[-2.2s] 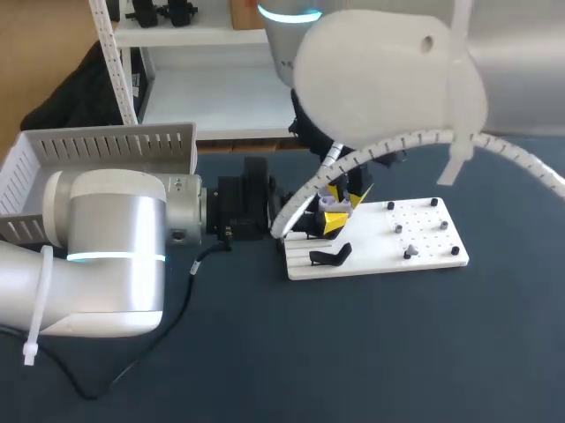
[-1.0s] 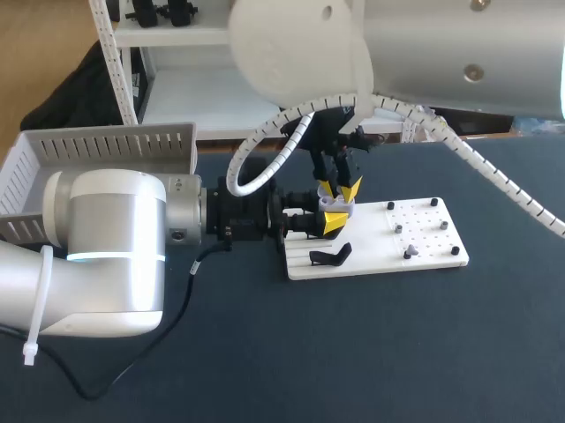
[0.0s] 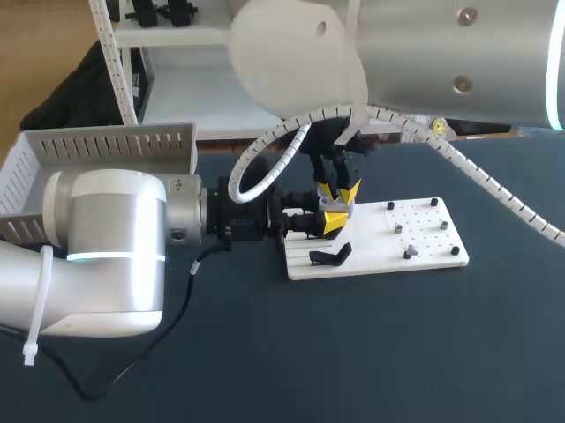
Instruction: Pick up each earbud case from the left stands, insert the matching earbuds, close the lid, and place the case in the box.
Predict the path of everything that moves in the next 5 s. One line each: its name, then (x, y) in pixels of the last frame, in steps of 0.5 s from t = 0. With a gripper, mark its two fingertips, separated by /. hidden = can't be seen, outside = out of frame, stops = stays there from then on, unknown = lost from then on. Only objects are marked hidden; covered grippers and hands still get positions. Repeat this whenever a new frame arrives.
robot's right gripper: (341, 199)/(350, 201) (342, 199)/(351, 201) (342, 201)/(350, 204) (339, 201)/(351, 204) (330, 191)/(348, 197) (331, 204)/(347, 210) (343, 210)/(357, 216) (343, 205)/(358, 211) (338, 191)/(358, 198) (361, 194)/(386, 204) (380, 200)/(406, 210)

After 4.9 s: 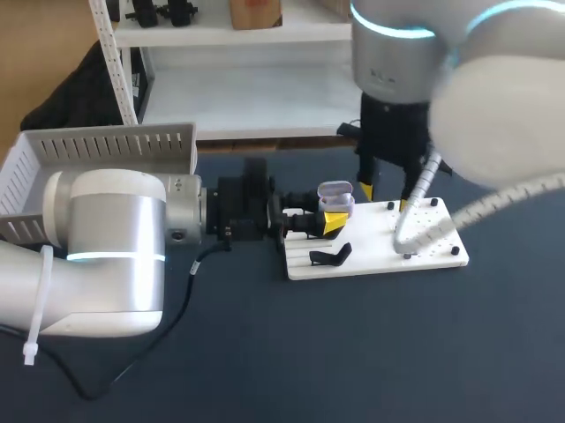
robot's right gripper: (379, 199)/(404, 209) (366, 201)/(424, 222) (366, 199)/(427, 224) (382, 214)/(444, 229) (386, 241)/(445, 257) (392, 247)/(446, 262) (393, 254)/(427, 264) (397, 254)/(419, 262) (403, 255)/(423, 261) (407, 255)/(421, 260) (408, 255)/(418, 259)

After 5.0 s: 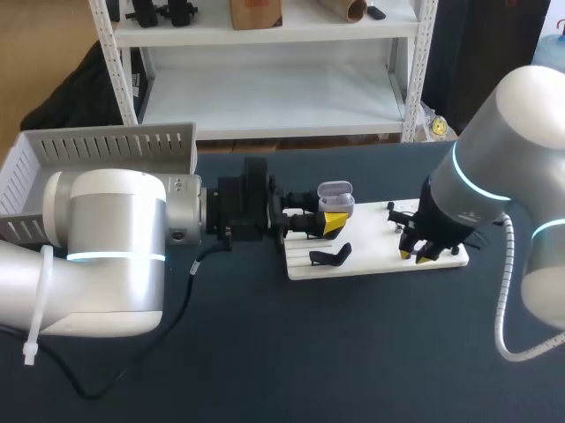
lavender earbud: (411, 250) (415, 244) (418, 237) (422, 230) hidden hidden hidden hidden hidden hidden hidden
robot's right gripper: (408, 255)/(418, 259) (407, 254)/(416, 257) (408, 243)/(417, 246) (418, 235)/(427, 237) (419, 224)/(430, 224) (407, 222)/(418, 222) (382, 221)/(392, 220) (356, 205)/(366, 204) (336, 199)/(346, 196) (324, 200)/(334, 197) (325, 201)/(335, 198)

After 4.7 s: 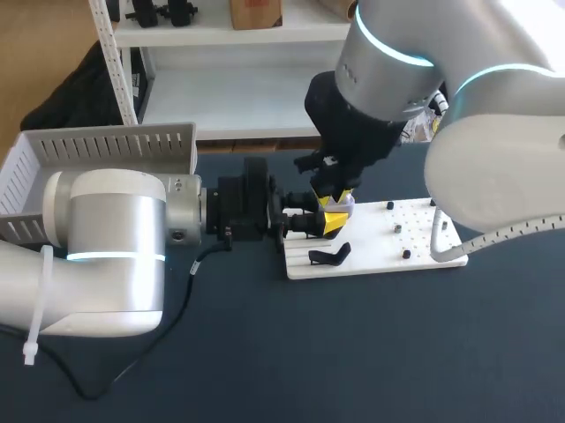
robot's right gripper: (325, 201)/(334, 198) (329, 202)/(339, 198) (328, 197)/(337, 193) (331, 198)/(340, 194) (328, 199)/(337, 195) (328, 202)/(337, 198) (326, 203)/(335, 199) (324, 204)/(333, 200) (319, 206)/(335, 198) (319, 203)/(337, 195) (320, 179)/(339, 170)

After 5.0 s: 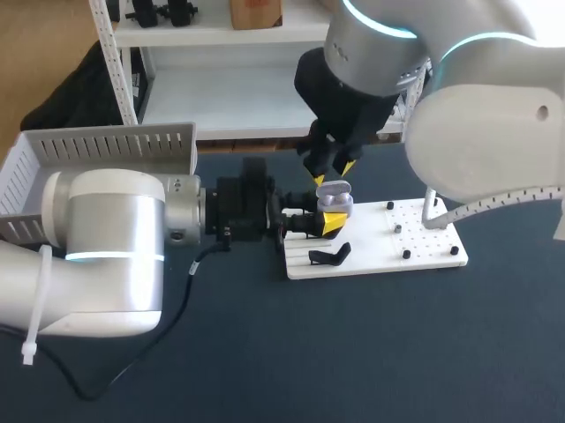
robot's right gripper: (320, 179)/(339, 170) (326, 162)/(345, 157) (327, 174)/(345, 169) (334, 179)/(353, 175) (334, 184)/(355, 180) (345, 174)/(365, 167) (349, 168)/(370, 158) (372, 176)/(395, 167) (393, 187)/(417, 179) (401, 196)/(440, 178) (404, 201)/(446, 178)

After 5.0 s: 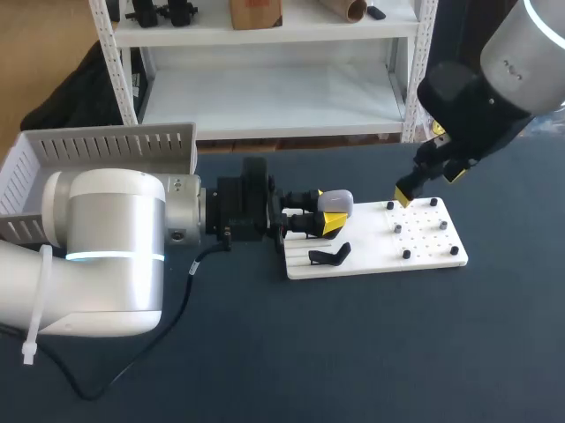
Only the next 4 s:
lavender earbud case: (335, 206) (335, 206) (335, 205) (321, 196) (269, 172) (216, 161) (164, 149) (129, 150) (111, 186)
robot's left gripper: (342, 205)/(344, 216) (342, 205)/(344, 216) (342, 205)/(344, 216) (330, 196)/(332, 208) (267, 162)/(270, 172) (215, 139)/(220, 148) (154, 142)/(160, 149) (128, 149)/(135, 155) (134, 160)/(145, 171)

